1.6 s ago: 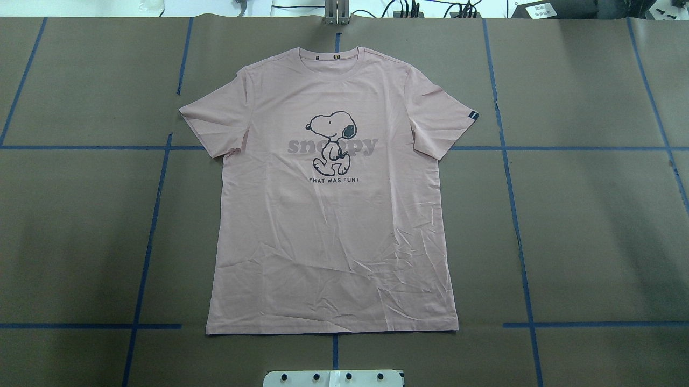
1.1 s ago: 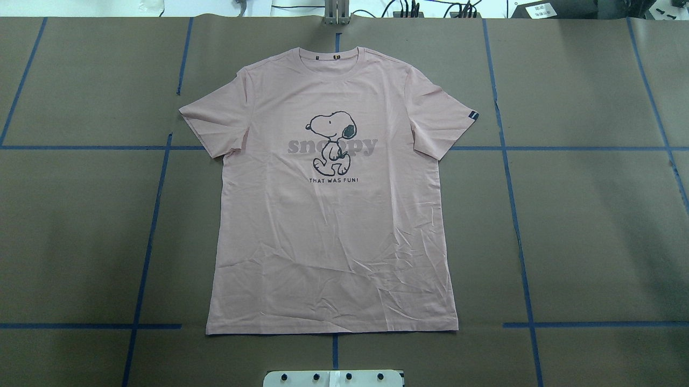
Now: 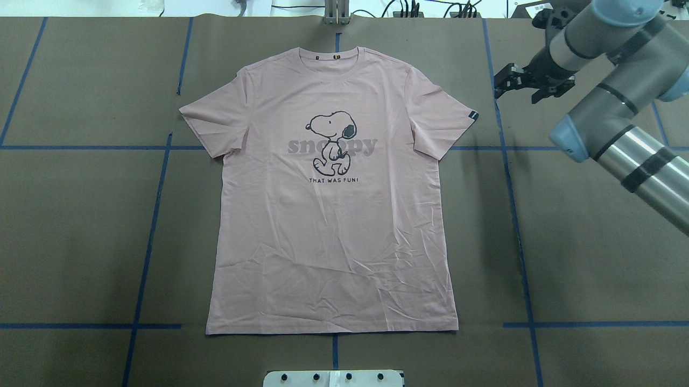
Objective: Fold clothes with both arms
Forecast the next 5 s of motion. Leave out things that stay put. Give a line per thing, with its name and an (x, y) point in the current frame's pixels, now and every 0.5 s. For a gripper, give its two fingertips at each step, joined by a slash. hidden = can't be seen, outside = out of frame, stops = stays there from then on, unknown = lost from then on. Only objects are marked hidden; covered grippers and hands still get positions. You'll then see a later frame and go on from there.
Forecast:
robot's left gripper: outside outside outside outside outside outside outside (61, 94)/(96, 91) (150, 104)/(183, 103) (169, 110)/(193, 109) (174, 114)/(192, 114)
robot's right gripper: (495, 97)/(530, 101) (456, 106)/(484, 114) (454, 115)/(476, 121) (462, 115)/(463, 115) (434, 109)/(435, 109) (397, 103)/(399, 103) (376, 93)/(403, 102) (403, 116)/(438, 130) (430, 128)/(466, 143) (426, 130)/(463, 145) (424, 129)/(461, 144)

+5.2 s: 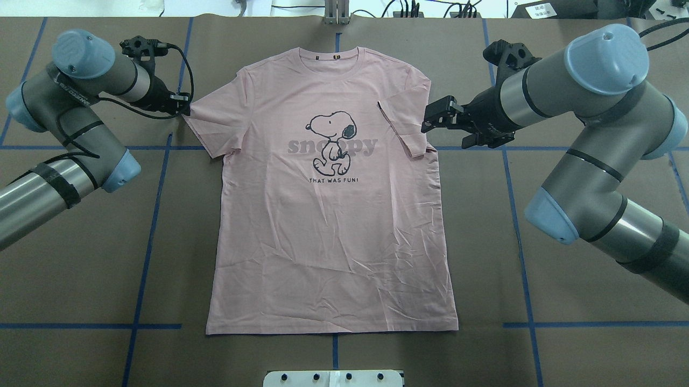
robot's left gripper: (175, 115)/(192, 115) (194, 109)/(195, 109) (239, 102)/(240, 102) (266, 101)/(266, 101) (268, 100)/(277, 98) (259, 117)/(288, 110) (257, 121)/(286, 114) (257, 121)/(286, 113) (248, 133)/(278, 122) stops
robot's right gripper: (424, 129)/(461, 144) (424, 129)/(461, 143) (424, 129)/(461, 143) (424, 129)/(461, 143) (414, 130)/(451, 146) (378, 184)/(413, 202) (401, 268)/(428, 284) (434, 294)/(460, 312) (437, 304)/(462, 323) (439, 308)/(464, 326) (441, 317)/(462, 332)

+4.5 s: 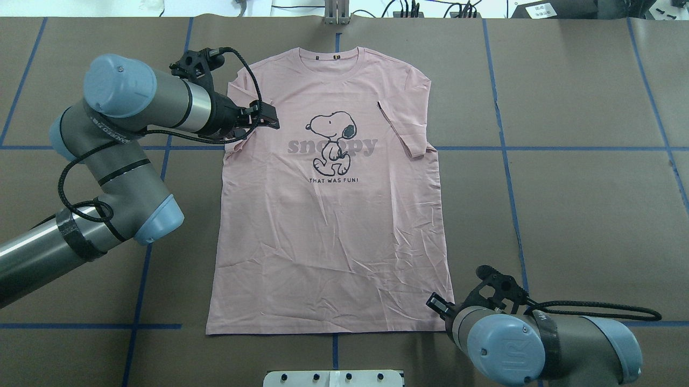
robot's left gripper: (248, 135)/(277, 125) (248, 136)/(277, 125) (249, 137)/(279, 127) (254, 184)/(286, 170) (220, 291)/(257, 274) (202, 328)/(237, 311) (202, 332)/(235, 316) (203, 335)/(232, 320) (214, 331)/(224, 327) (224, 329)/(225, 329) (218, 339)/(219, 339)
robot's right gripper: (439, 308)/(464, 326) (441, 317)/(461, 332) (452, 324)/(454, 326) (447, 322)/(448, 322) (444, 317)/(444, 317) (444, 316)/(445, 316) (444, 316)/(445, 316) (443, 316)/(443, 317) (442, 316)/(442, 317) (443, 316)/(444, 316) (462, 347)/(463, 347)

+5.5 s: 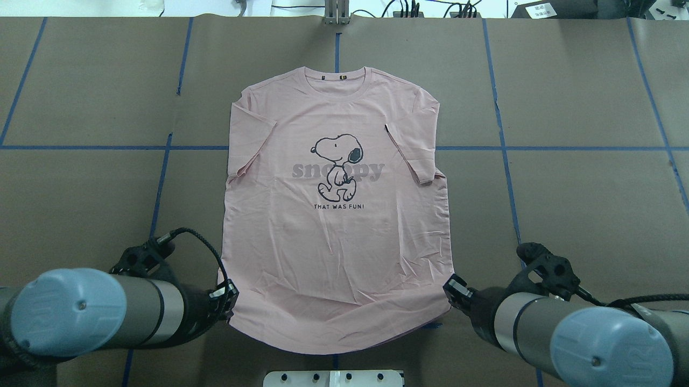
pink Snoopy T-shirt: (337, 211) (336, 188) (335, 164) (334, 149) stops
robot's left gripper: (230, 311)/(231, 310) (239, 218)/(240, 217) (224, 147)/(225, 146) (222, 115)/(223, 114) (230, 109)/(231, 109) (231, 109)/(232, 109) (232, 104)/(235, 103) (227, 100)/(244, 90) (216, 110)/(236, 97) stops
robot's right gripper: (452, 296)/(453, 297) (429, 213)/(429, 213) (443, 143)/(444, 143) (439, 113)/(439, 113) (437, 102)/(437, 103) (433, 100)/(434, 100) (423, 95)/(436, 101) (406, 117)/(442, 133) (405, 168)/(440, 186) (414, 178)/(445, 197) (427, 191)/(452, 206)

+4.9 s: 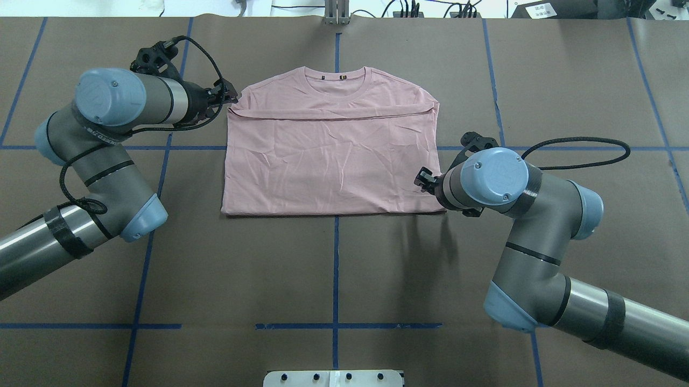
pink Snoopy T-shirt: (334, 146) (334, 146) (334, 146) (334, 146) (366, 197) (388, 237) (394, 257) (400, 276) stops
robot's left gripper: (215, 114)/(235, 100) (215, 114)/(235, 100) (216, 113)/(236, 100) (216, 113)/(236, 99) (219, 109)/(238, 95) (221, 109)/(241, 95) (227, 133)/(247, 115) (246, 215)/(269, 197) (252, 260)/(275, 242) (254, 274)/(278, 257) (260, 284)/(281, 269)
robot's right gripper: (425, 189)/(450, 204) (433, 195)/(455, 209) (441, 201)/(447, 205) (442, 206)/(442, 206) (457, 267)/(457, 267) outside (462, 368)/(489, 382) (438, 260)/(480, 290) (428, 220)/(469, 247) stops

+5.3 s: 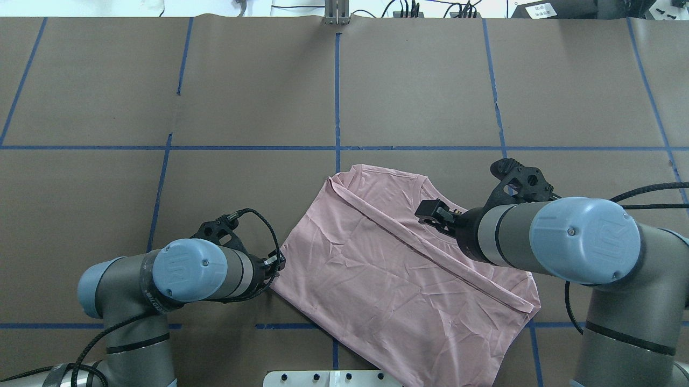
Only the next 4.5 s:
pink Snoopy T-shirt: (401, 278) (401, 278) (396, 271) (363, 234) (323, 189) stops
robot's left gripper: (262, 283)/(279, 271) (268, 278)/(271, 275) (262, 244)/(262, 244) (255, 146)/(255, 146) (252, 82)/(253, 81) (237, 90)/(250, 80) (229, 96)/(243, 85) stops
robot's right gripper: (423, 219)/(464, 245) (423, 220)/(463, 245) (421, 220)/(461, 245) (421, 217)/(461, 244) (410, 218)/(449, 245) (372, 244)/(410, 270) (359, 268)/(390, 294) (355, 271)/(382, 293) (358, 273)/(382, 293) (361, 275)/(383, 292)

